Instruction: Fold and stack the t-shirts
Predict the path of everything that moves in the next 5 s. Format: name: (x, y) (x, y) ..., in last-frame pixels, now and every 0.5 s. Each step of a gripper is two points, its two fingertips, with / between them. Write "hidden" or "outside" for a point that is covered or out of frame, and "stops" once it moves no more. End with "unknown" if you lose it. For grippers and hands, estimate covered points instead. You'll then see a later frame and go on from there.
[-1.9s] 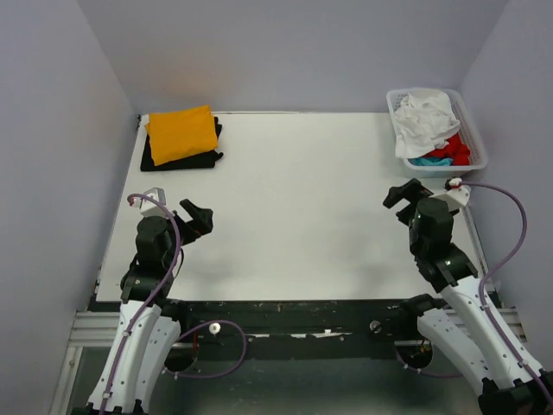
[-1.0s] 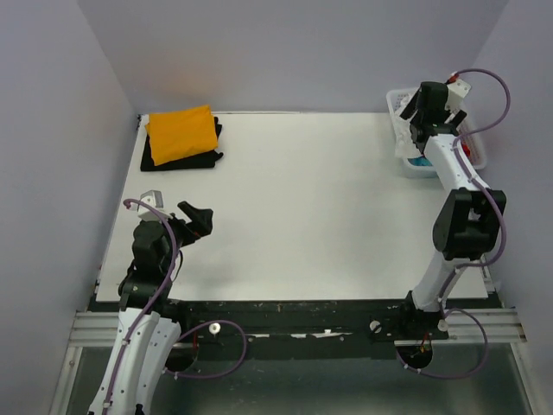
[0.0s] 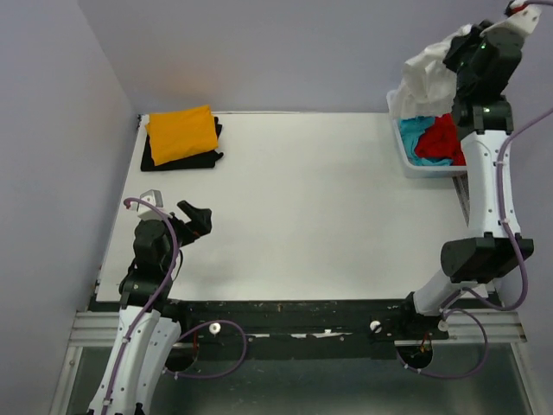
white t-shirt: (431, 76) (337, 123) (267, 200) (284, 223) (287, 222) (288, 221) (289, 219) (291, 212) (278, 191) (258, 176) (268, 190)
robot's left gripper: (182, 220)/(208, 209) (191, 216)/(216, 210) (195, 216)/(220, 211) (211, 246)/(234, 235) (240, 281)/(264, 274) (249, 262)/(257, 259) (254, 255)/(255, 255) (233, 237)/(234, 236) (180, 179)/(181, 179) (152, 128)/(153, 128) (173, 84)/(174, 84)
robot's right gripper: (454, 39)/(455, 40) (334, 69)/(335, 69) (314, 169)/(315, 169) (352, 192)/(381, 204) (296, 239)/(325, 233) (294, 255)/(320, 247) (307, 244)/(314, 243) (346, 211)/(347, 211) (396, 138)/(396, 138) (403, 104)/(404, 104) (399, 89)/(399, 89)

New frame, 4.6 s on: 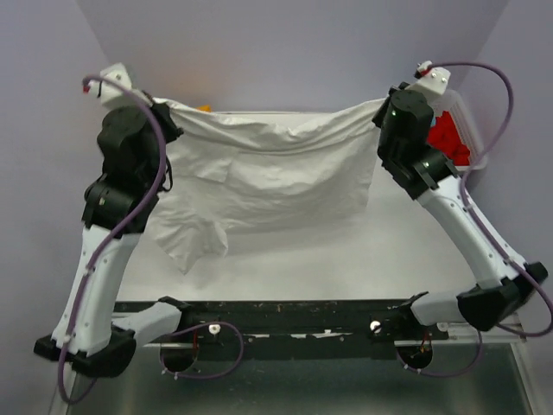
white t-shirt: (255, 175) (271, 193) (287, 212) (296, 216) (298, 214) (302, 206) (302, 201) (302, 201) (302, 201) (302, 201) (296, 207)
robot's left gripper: (162, 106)/(163, 105) (175, 108)/(176, 108) (194, 221)/(219, 213) (208, 233)/(235, 222) (231, 274)/(259, 269) (247, 225)/(273, 218) (238, 220)/(266, 215) (208, 251)/(233, 238) (218, 247)/(233, 239) (227, 237)/(228, 237) (230, 273)/(230, 273)
robot's right gripper: (392, 98)/(393, 99) (405, 98)/(405, 99) (387, 190)/(400, 194) (377, 192)/(406, 205) (341, 199)/(367, 206) (339, 208)/(365, 218) (357, 182)/(381, 198) (362, 192)/(385, 209) (365, 195)/(388, 212) (367, 194)/(390, 211) (372, 199)/(396, 218)

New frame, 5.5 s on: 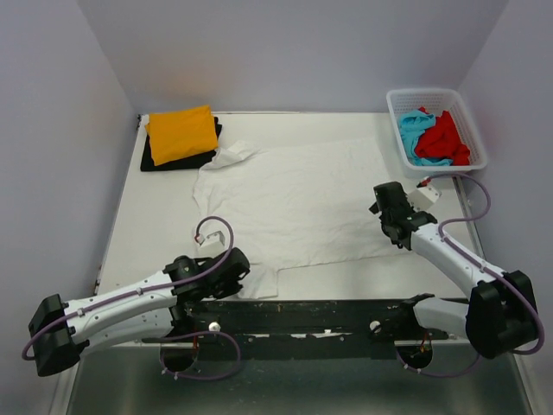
white t-shirt: (294, 211) (294, 211) (294, 211) (295, 211) (293, 197) (290, 185) (280, 195) (304, 224) (304, 230) (307, 212) (304, 210)
robot's left gripper: (238, 286)/(238, 286) (232, 276)/(232, 276) (228, 274)/(228, 273) (223, 271)/(224, 271) (221, 251)/(221, 250) (183, 176)/(184, 176) (80, 118)/(81, 118) (134, 108)/(135, 108) (215, 107)/(215, 107) (235, 114)/(235, 114) (212, 123)/(213, 123)
robot's right gripper: (384, 208)/(407, 228) (398, 224)/(417, 248) (400, 241)/(413, 258) (406, 247)/(406, 247) (401, 219)/(401, 220) (431, 138)/(431, 139) (511, 98)/(511, 98) (491, 111)/(492, 111) (403, 154)/(403, 154) (385, 152)/(385, 152) (400, 137)/(401, 138)

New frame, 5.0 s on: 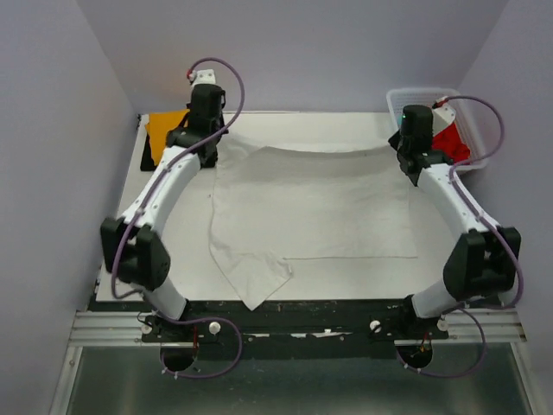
white t-shirt: (304, 210) (272, 183) (287, 222) (318, 237) (314, 228) (314, 225) (316, 227) (321, 233) (325, 237) stops
robot's left gripper: (211, 122)/(212, 122) (124, 158)/(124, 158) (89, 158)/(90, 158) (210, 139)/(210, 139) (217, 140)/(217, 140) (221, 141)/(222, 141) (216, 172)/(216, 172) (226, 205)/(226, 205) (233, 228)/(234, 228) (236, 246)/(242, 242) (232, 237)/(260, 225)
robot's right gripper: (401, 137)/(402, 137) (466, 121)/(467, 122) (504, 107)/(504, 107) (397, 170)/(398, 171) (384, 167)/(385, 168) (382, 151)/(382, 152) (384, 147)/(385, 148) (385, 152)/(386, 152) (386, 158)/(387, 158) (387, 164)/(393, 166) (372, 154)/(400, 164)

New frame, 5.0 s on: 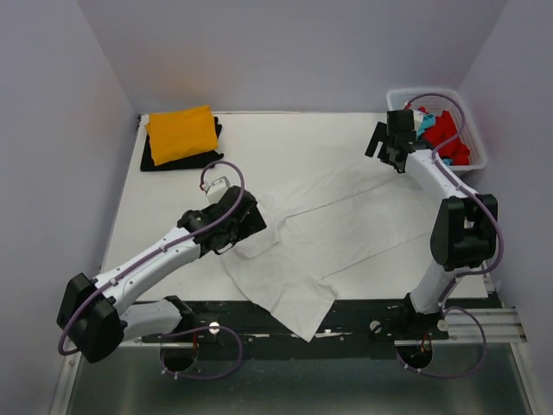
white t-shirt: (325, 237) (324, 237) (322, 237) (322, 237) (320, 235) (313, 218) (308, 206) stops
robot's left gripper: (233, 236)/(261, 223) (234, 221)/(258, 207) (219, 234)/(243, 218) (249, 231)/(278, 223) (250, 244)/(277, 235) (246, 214)/(270, 201) (245, 192)/(267, 178) (235, 190)/(263, 178) (236, 282)/(262, 280) (251, 283)/(265, 282) (255, 280)/(255, 280)
robot's right gripper: (372, 154)/(399, 163) (349, 167)/(374, 175) (351, 164)/(376, 172) (347, 171)/(373, 179) (344, 198)/(371, 208) (343, 195)/(369, 206) (344, 192)/(369, 202) (363, 187)/(388, 203) (376, 199)/(401, 218) (376, 202)/(401, 221) (383, 207)/(407, 227)

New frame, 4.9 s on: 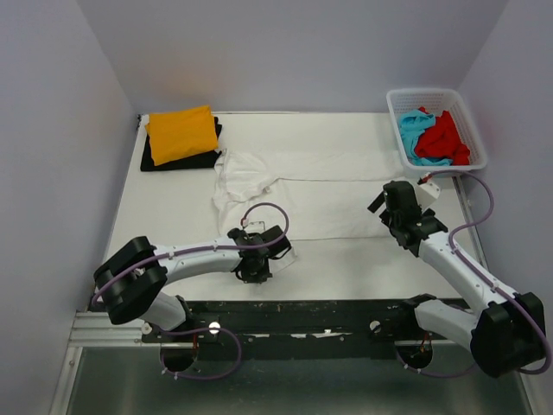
white t-shirt: (308, 204) (308, 204) (308, 204) (308, 204) (308, 201) (309, 193) (309, 186) stops
robot's left gripper: (258, 280)/(259, 280) (253, 281)/(254, 281) (257, 281)/(258, 281) (259, 280)/(260, 280) (261, 271)/(262, 271) (261, 223)/(261, 223) (249, 182)/(249, 182) (247, 155)/(248, 155) (230, 141)/(255, 138) (244, 171)/(270, 164) (242, 201)/(266, 191)
robot's right gripper: (379, 204)/(403, 223) (402, 219)/(422, 243) (411, 229)/(421, 244) (409, 220)/(414, 227) (407, 222)/(407, 222) (411, 204)/(411, 204) (411, 184)/(412, 184) (413, 185)/(414, 185) (406, 178)/(413, 185) (378, 169)/(401, 186) (347, 154)/(369, 164)

